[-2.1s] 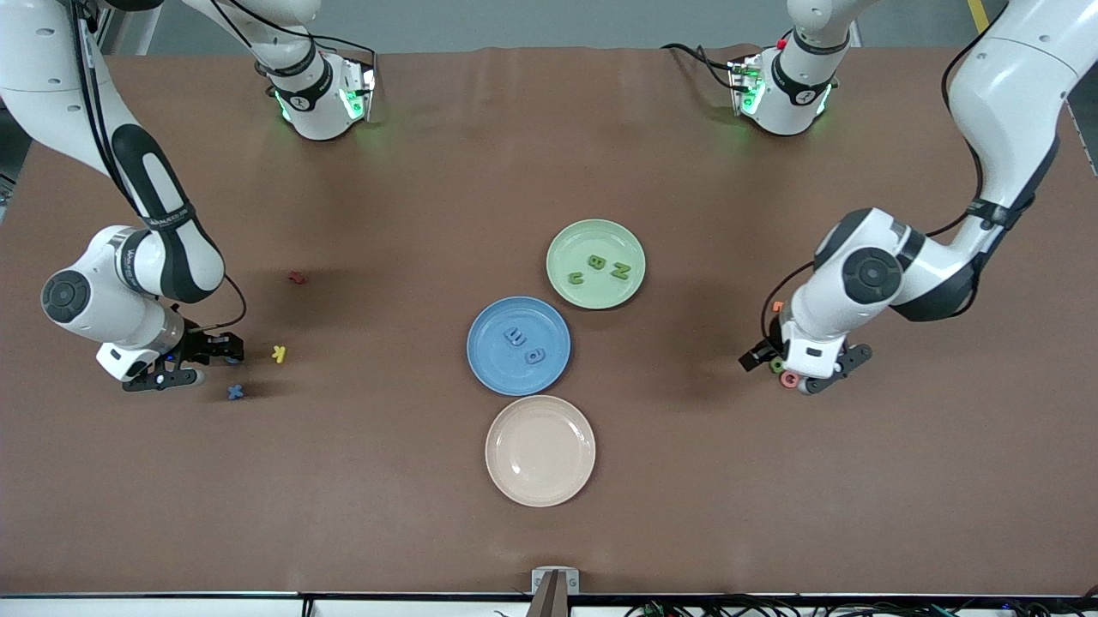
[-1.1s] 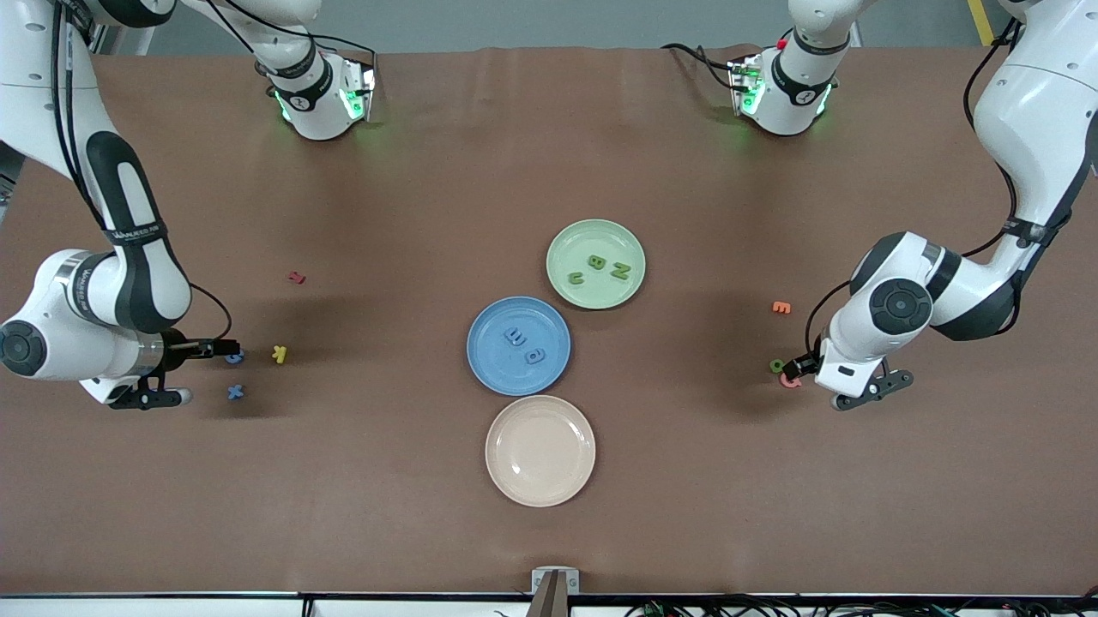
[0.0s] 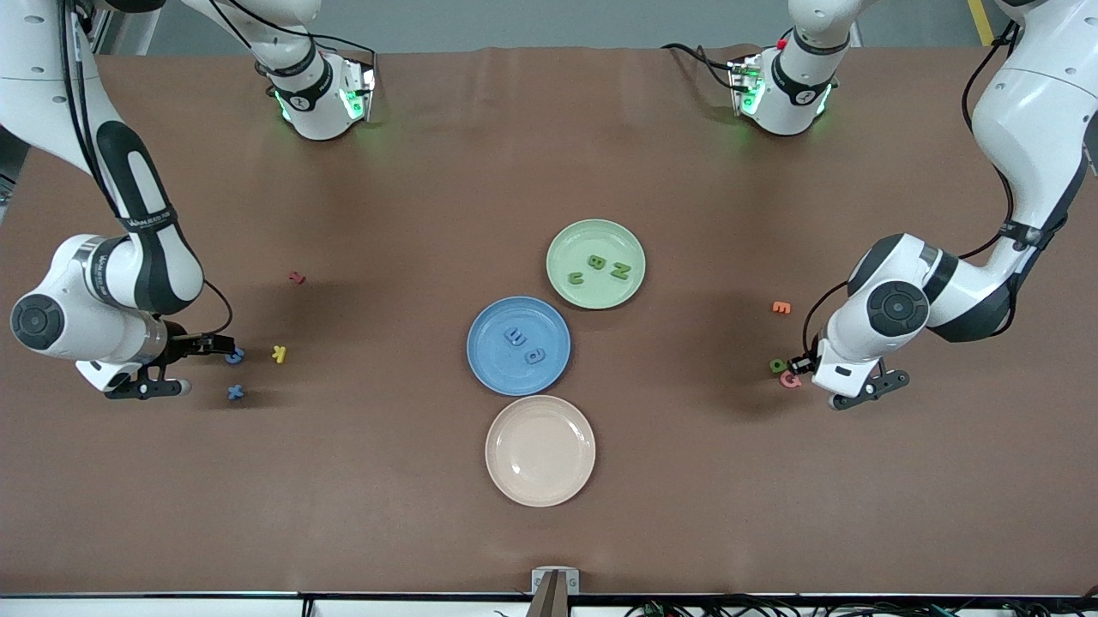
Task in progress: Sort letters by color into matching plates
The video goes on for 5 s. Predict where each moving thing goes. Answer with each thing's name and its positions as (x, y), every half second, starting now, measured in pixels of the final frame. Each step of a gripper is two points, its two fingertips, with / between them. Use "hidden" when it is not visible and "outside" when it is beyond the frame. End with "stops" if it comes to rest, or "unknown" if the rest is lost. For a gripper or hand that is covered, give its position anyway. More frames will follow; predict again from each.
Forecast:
small green letter: (777, 365) (777, 365) hidden hidden hidden hidden hidden hidden hidden hidden (599, 274)
robot's left gripper: (799, 370)/(827, 359) (787, 373)/(813, 363) (773, 371)/(799, 362) (772, 371)/(795, 362) (776, 371)/(791, 365) (745, 359)/(760, 352) (680, 330)/(694, 322) (623, 299)/(636, 289) (591, 277)/(606, 266) (601, 324)/(633, 295) (685, 386)/(724, 359)
robot's right gripper: (186, 352)/(230, 349) (205, 355)/(246, 352) (211, 356)/(242, 354) (212, 356)/(242, 354) (216, 356)/(243, 354) (224, 356)/(240, 355) (227, 357)/(244, 355) (258, 342)/(277, 343) (414, 329)/(431, 335) (484, 348)/(499, 355) (524, 338)/(539, 344)

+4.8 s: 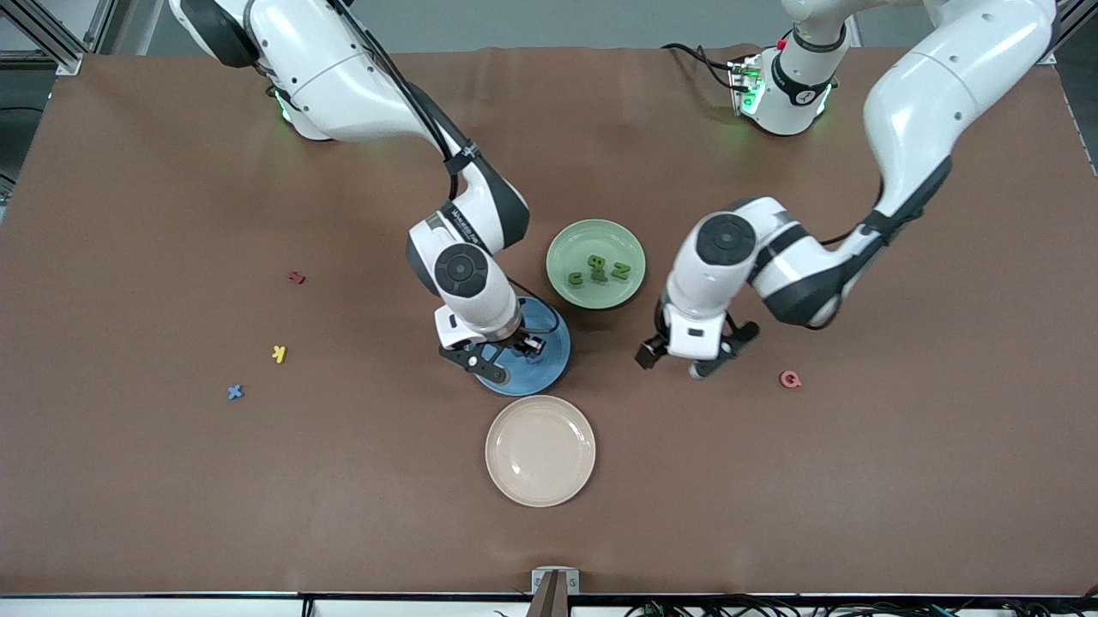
robot's left gripper: (650, 364)/(685, 335) (740, 413)/(783, 390) (799, 424)/(850, 405) (844, 397)/(903, 381) (860, 372)/(923, 361) (859, 349)/(924, 341) (883, 320)/(950, 309) (930, 262)/(1003, 253) (958, 218)/(1030, 210) (948, 213)/(1021, 206) (945, 208)/(1018, 201)
robot's right gripper: (511, 344)/(526, 351) (533, 329)/(548, 336) (523, 329)/(546, 339) (464, 329)/(507, 350) (317, 344)/(369, 354) (231, 360)/(280, 362) (190, 373)/(238, 369) (206, 385)/(247, 379) (210, 390)/(246, 386) (214, 393)/(245, 389) (218, 394)/(245, 391)

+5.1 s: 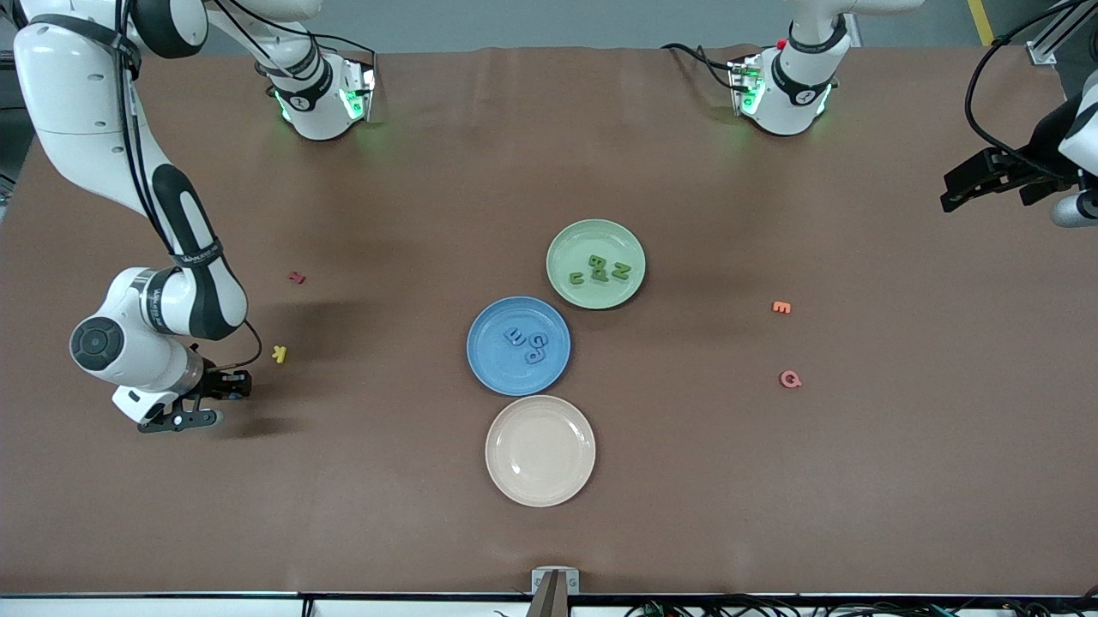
robot's left gripper: (944, 208)/(1016, 201) (942, 212)/(1015, 206) (945, 217)/(1018, 211) (945, 221)/(1018, 215) (940, 221)/(1013, 215) (912, 218)/(986, 216) (912, 213)/(986, 213) stops
robot's right gripper: (219, 395)/(245, 391) (226, 396)/(243, 393) (229, 398)/(242, 396) (256, 388)/(271, 386) (405, 354)/(419, 357) (460, 361)/(473, 365) (484, 358)/(496, 362) (479, 354)/(507, 364) (439, 316)/(487, 333) (251, 254)/(307, 266) (92, 258)/(153, 262)

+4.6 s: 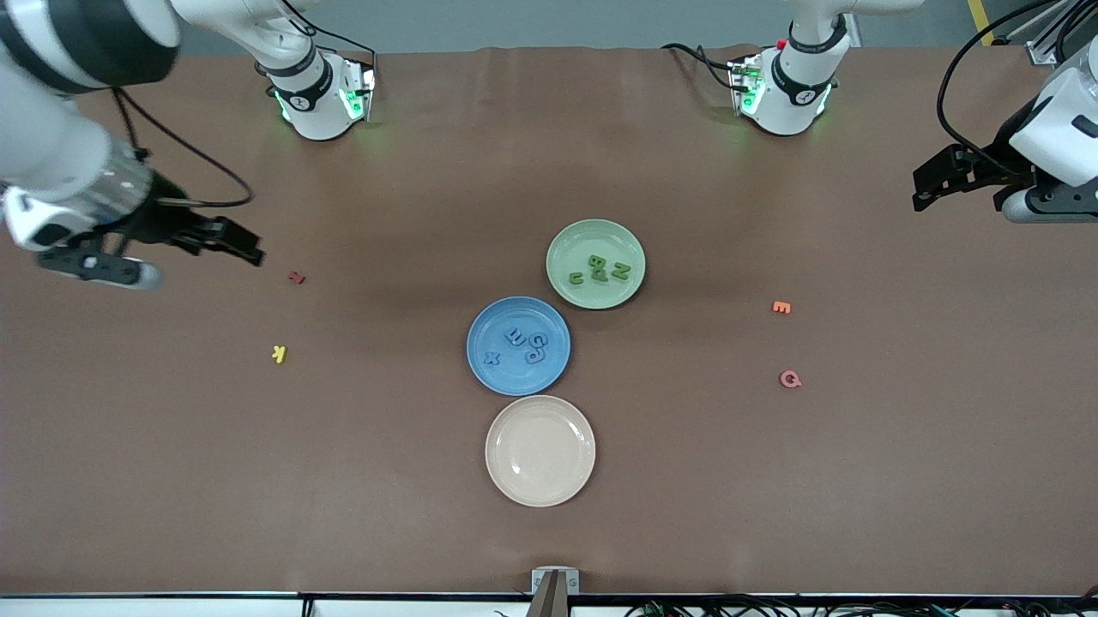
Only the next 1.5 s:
robot's right gripper: (201, 250)/(257, 260) (64, 258)/(131, 262) (35, 268)/(109, 268) (33, 273)/(108, 273)

